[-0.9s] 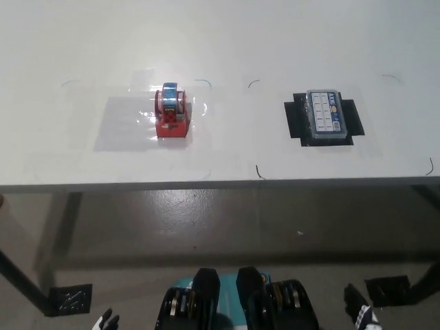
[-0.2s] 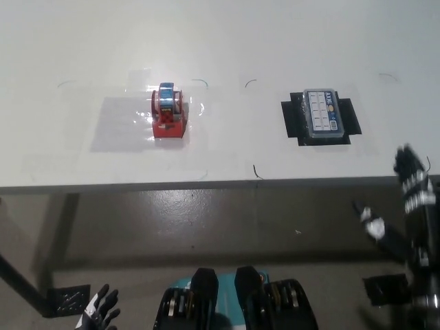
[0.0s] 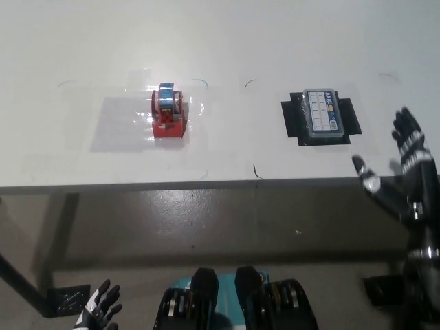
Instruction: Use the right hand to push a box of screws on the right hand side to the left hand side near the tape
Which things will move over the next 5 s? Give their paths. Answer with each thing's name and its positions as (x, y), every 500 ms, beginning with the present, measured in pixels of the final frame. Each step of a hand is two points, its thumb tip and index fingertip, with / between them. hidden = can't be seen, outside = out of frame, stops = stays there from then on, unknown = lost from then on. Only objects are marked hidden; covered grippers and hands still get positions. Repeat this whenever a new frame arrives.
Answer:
clear plastic screw box with blue label: (323, 113) (323, 113) (323, 113) (319, 113) (282, 119) (232, 131) (207, 137) (203, 138) stops
left robot hand: (115, 324)/(108, 281) (116, 327)/(109, 283) (118, 329)/(111, 284) (120, 327)/(112, 283) (121, 327)/(113, 283) (119, 329)/(114, 287) (118, 329)/(114, 290) (117, 329)/(112, 288) (119, 327)/(113, 284) (122, 320)/(114, 278) (117, 306)/(109, 265)
right robot hand: (355, 157)/(405, 109) (331, 121)/(366, 88) (318, 109)/(353, 80) (307, 104)/(345, 81) (269, 105)/(309, 87) (223, 112)/(259, 97) (204, 112)/(237, 103) (212, 105)/(243, 108) (245, 105)/(289, 93) (314, 168)/(371, 133) (343, 262)/(391, 206)

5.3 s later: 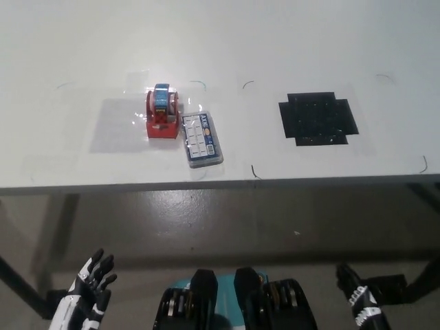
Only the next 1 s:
right robot hand: (318, 329)/(343, 265) (297, 315)/(324, 261) (303, 307)/(339, 256)

